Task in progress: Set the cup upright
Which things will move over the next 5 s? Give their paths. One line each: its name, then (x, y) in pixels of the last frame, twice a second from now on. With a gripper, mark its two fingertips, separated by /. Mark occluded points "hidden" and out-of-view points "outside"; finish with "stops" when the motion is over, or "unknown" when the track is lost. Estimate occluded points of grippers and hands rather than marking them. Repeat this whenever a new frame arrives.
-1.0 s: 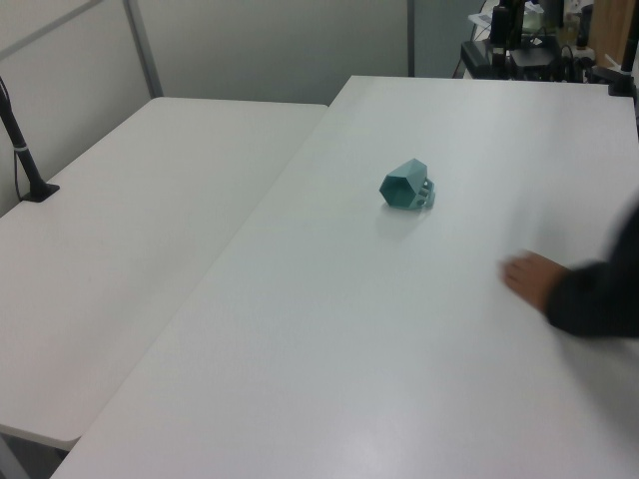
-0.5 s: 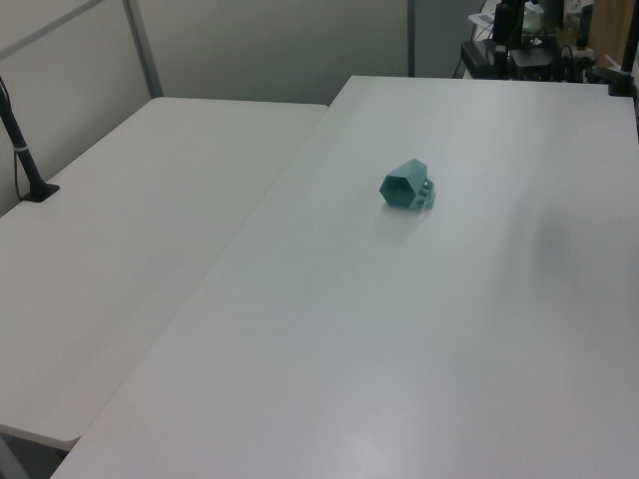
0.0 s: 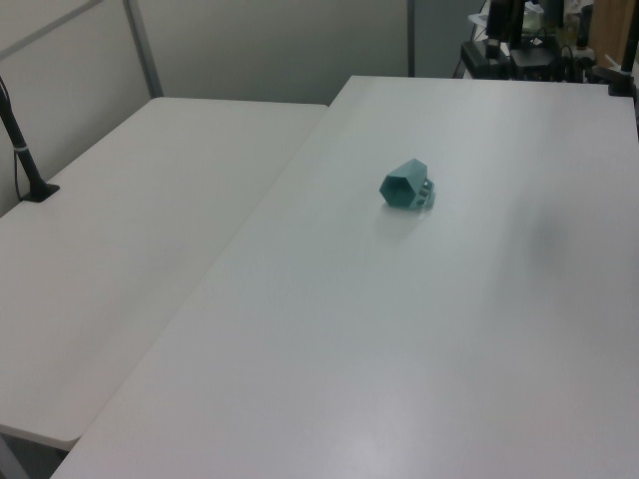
teal hexagonal cup: (407, 186) (407, 186) (407, 186) (407, 186) (407, 186) (407, 186) (407, 186) (407, 186) (407, 186) (401, 183) (402, 152)
gripper: (502, 39)/(490, 54) (458, 67)/(440, 87) (418, 101)/(401, 139) (398, 116)/(391, 160) (404, 132)/(397, 175) (417, 140)/(406, 180) (419, 143)/(409, 183) (412, 149)/(403, 188) (407, 164)/(404, 177) (403, 164)/(402, 169) (408, 130)/(407, 132)

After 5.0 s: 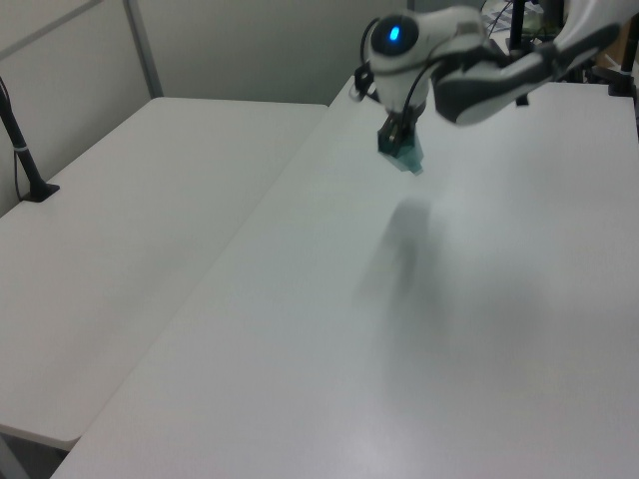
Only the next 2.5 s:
teal hexagonal cup: (402, 150) (434, 184) (436, 197) (438, 210) stops
gripper: (411, 129)/(410, 131) (445, 166)/(444, 167) (448, 180)/(447, 180) (450, 195)/(449, 196) (457, 178)/(443, 187) (461, 92)/(435, 105)

